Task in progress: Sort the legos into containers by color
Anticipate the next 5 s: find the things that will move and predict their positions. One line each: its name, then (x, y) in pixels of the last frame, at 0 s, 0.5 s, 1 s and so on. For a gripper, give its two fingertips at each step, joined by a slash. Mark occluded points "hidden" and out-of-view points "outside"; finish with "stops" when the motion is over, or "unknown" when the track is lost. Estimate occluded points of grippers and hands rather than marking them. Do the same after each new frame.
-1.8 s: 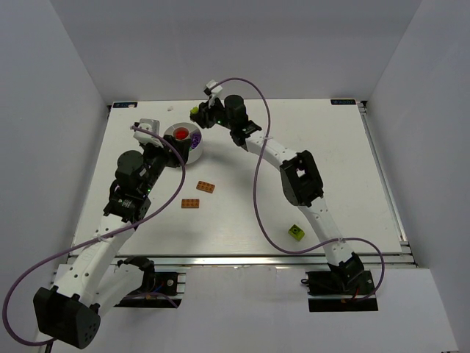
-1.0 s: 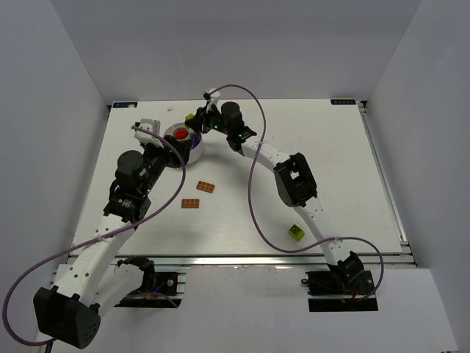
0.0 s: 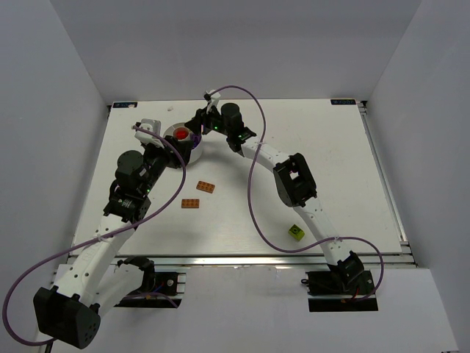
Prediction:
lime green lego brick: (296, 232) (296, 232) (296, 232) (296, 232) (296, 233) (297, 232) (295, 226) hidden hidden (194, 111) (192, 117)
robot's right gripper: (186, 123)/(193, 119) (188, 125)/(196, 118) (245, 160)/(252, 138) (289, 223)/(297, 208) (291, 235)/(298, 220) (292, 235)/(297, 225) (275, 208)/(279, 201) (217, 132)/(222, 126) (194, 107)/(200, 103) (190, 116)/(196, 113) (189, 118)/(194, 115)

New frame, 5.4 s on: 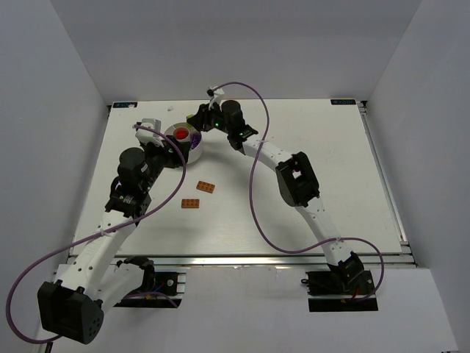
lime green lego brick: (192, 119) (191, 121) (190, 127) stops
robot's left gripper: (172, 140)/(189, 142) (173, 140)/(190, 142) (176, 140)/(188, 141) (182, 147)/(194, 146) (169, 185)/(186, 173) (173, 206)/(192, 192) (180, 209)/(197, 193) (182, 206)/(197, 191) (170, 207)/(184, 193) (183, 205)/(198, 193) (182, 205)/(194, 195)
robot's right gripper: (189, 120)/(195, 117) (189, 122)/(195, 119) (194, 128)/(207, 121) (249, 148)/(250, 145) (257, 198)/(261, 182) (260, 197)/(264, 180) (261, 195)/(266, 177) (265, 192)/(270, 174) stops

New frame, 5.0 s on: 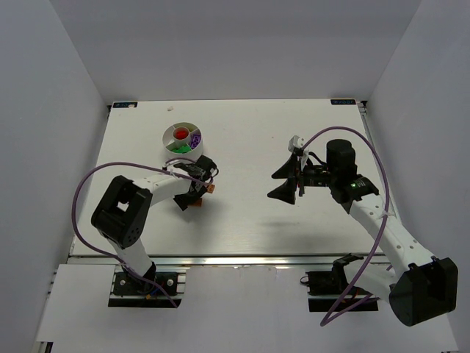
orange lego plate: (193, 201) (193, 201) (194, 203) (196, 204) (194, 200) hidden (168, 126) (162, 127) (161, 129) (165, 132) (168, 134)
robot's left gripper: (182, 205)/(194, 195) (174, 204)/(187, 192) (182, 208)/(197, 197) (190, 205)/(198, 198) (188, 200)/(195, 196) (182, 166)/(190, 164) (164, 127)/(172, 125) (155, 123)/(163, 121) (161, 127)/(168, 125) stops

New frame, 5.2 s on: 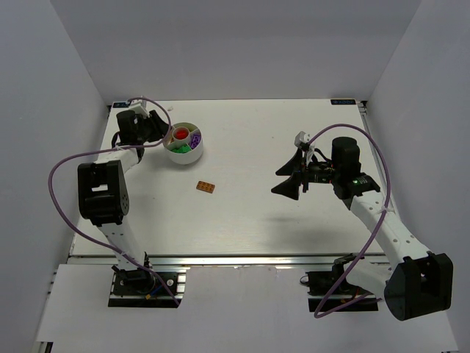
orange lego plate: (206, 187) (206, 187) (206, 187) (206, 187) (205, 187) (212, 187) (223, 184) (228, 173) (229, 170) (230, 169) (223, 165)
robot's left gripper: (161, 129)/(170, 127) (155, 113)/(155, 113) (148, 137)/(164, 131) (152, 138)/(167, 131) (153, 138)/(168, 130) (179, 140)/(191, 136) (207, 151)/(217, 149) (218, 157)/(225, 156) (226, 162)/(230, 162) (231, 164)/(231, 164) (224, 162)/(225, 162)
robot's right gripper: (271, 189)/(275, 173) (259, 197)/(263, 181) (205, 188)/(212, 170) (205, 193)/(212, 175) (206, 191)/(209, 183) (220, 201)/(222, 195) (228, 190)/(230, 182) (231, 177)/(233, 169) (230, 173)/(233, 165) (231, 173)/(234, 165) (233, 177)/(243, 155)

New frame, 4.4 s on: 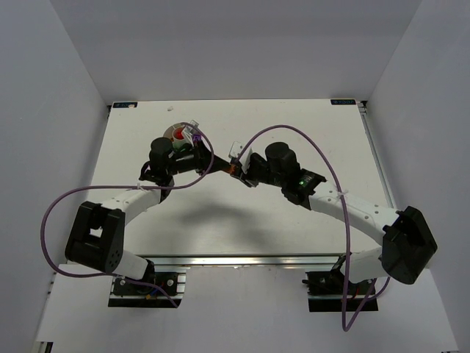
orange lego plate: (230, 169) (230, 169) (195, 149) (164, 127) (166, 133) (169, 135) (170, 138) hidden hidden hidden hidden
robot's left gripper: (229, 164)/(231, 164) (230, 165)/(230, 165) (189, 145)/(190, 145) (155, 111)/(157, 110) (162, 127)/(164, 126) (160, 128)/(171, 125) (154, 130)/(174, 124) (193, 140)/(208, 145) (195, 136)/(210, 148) stops
robot's right gripper: (231, 173)/(234, 165) (229, 177)/(239, 156) (246, 165)/(247, 164) (245, 170)/(245, 170) (245, 170)/(245, 170) (246, 169)/(246, 169) (248, 176)/(257, 155) (271, 172)/(288, 155) (287, 158)/(310, 149) (297, 154)/(320, 146) (295, 158)/(316, 150)

